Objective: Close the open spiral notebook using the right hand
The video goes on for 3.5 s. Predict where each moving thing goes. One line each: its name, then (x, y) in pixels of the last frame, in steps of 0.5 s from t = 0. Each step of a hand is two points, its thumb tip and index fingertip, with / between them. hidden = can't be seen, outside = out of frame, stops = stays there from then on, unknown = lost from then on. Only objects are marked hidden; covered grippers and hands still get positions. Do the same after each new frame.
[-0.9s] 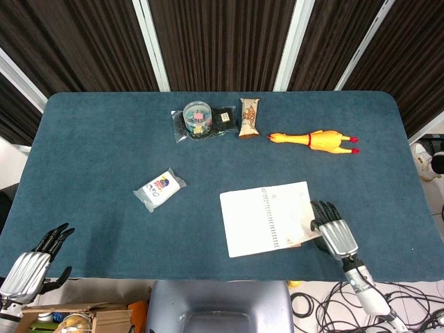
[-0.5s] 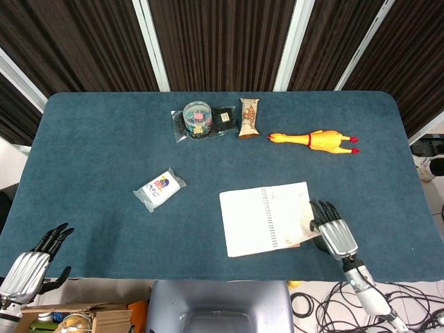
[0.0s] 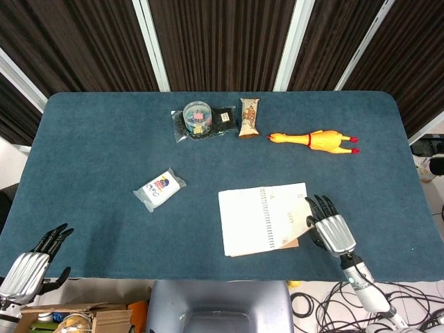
spiral notebook with tan cover: (264, 219) (259, 219) (252, 218) (244, 217) (242, 216) (242, 221) stops
right robot hand: (310, 230)/(309, 225) (293, 230)/(290, 225) (268, 228)/(264, 224) (242, 229)/(237, 225) (225, 233)/(221, 232) (221, 232)/(209, 216) (249, 232)/(236, 198) (315, 237)/(307, 197)

